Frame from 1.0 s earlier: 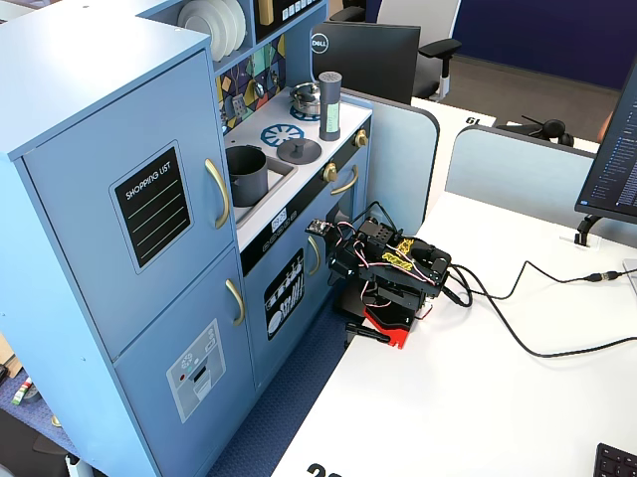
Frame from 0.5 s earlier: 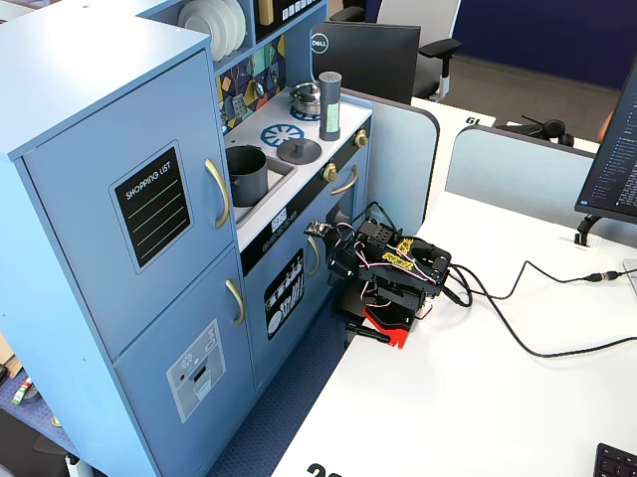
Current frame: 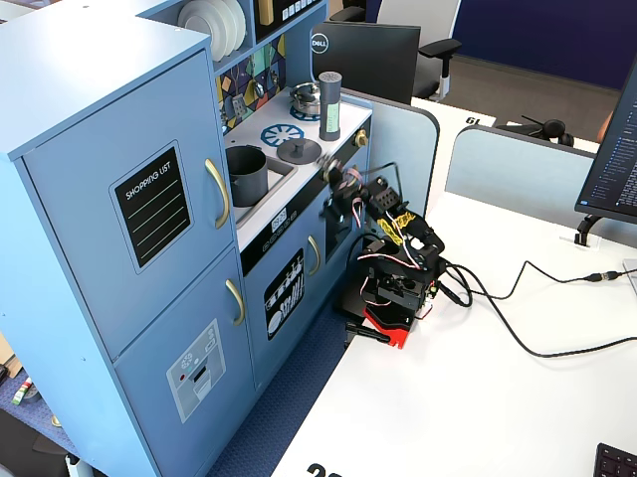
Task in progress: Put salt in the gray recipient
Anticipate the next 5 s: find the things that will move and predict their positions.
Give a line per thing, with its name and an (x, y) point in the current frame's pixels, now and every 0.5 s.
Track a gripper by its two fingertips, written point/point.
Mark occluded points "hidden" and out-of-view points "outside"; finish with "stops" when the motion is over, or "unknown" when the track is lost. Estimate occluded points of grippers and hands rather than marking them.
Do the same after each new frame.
gray salt shaker: (329, 106) (329, 106) (329, 106) (329, 106) (328, 103) (305, 102) (263, 111) (240, 109) (232, 115) (230, 122) (229, 120)
robot gripper: (320, 216)/(325, 214) (331, 139)/(340, 137) (320, 114)/(338, 110) (305, 107)/(333, 102) (309, 101)/(331, 98) (292, 94)/(306, 100) (254, 95)/(260, 114) (240, 95)/(231, 122) (237, 105)/(223, 131) (233, 110)/(220, 135) (231, 106)/(220, 132)

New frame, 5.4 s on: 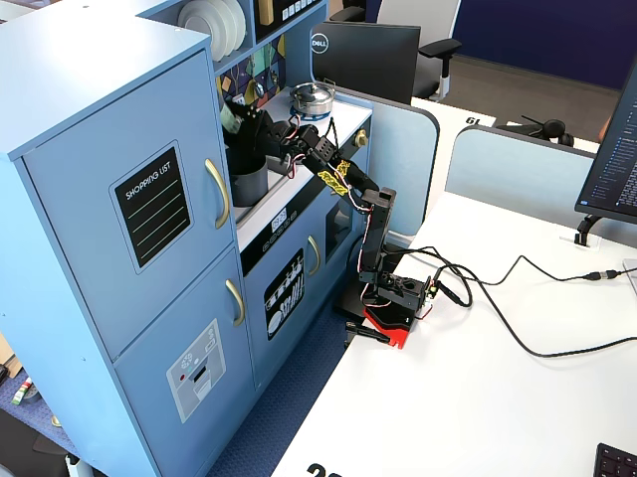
gray salt shaker: (229, 118) (257, 108) (284, 98) (305, 100) (325, 104) (329, 106) stops
robot gripper: (229, 102)/(219, 130) (252, 94)/(251, 116) (274, 85)/(283, 102) (292, 92)/(306, 101) (309, 103)/(327, 102) (314, 110)/(334, 106) (316, 117)/(337, 111) (317, 123)/(340, 115) (320, 219)/(327, 219) (327, 280)/(331, 278) (328, 283)/(332, 281)

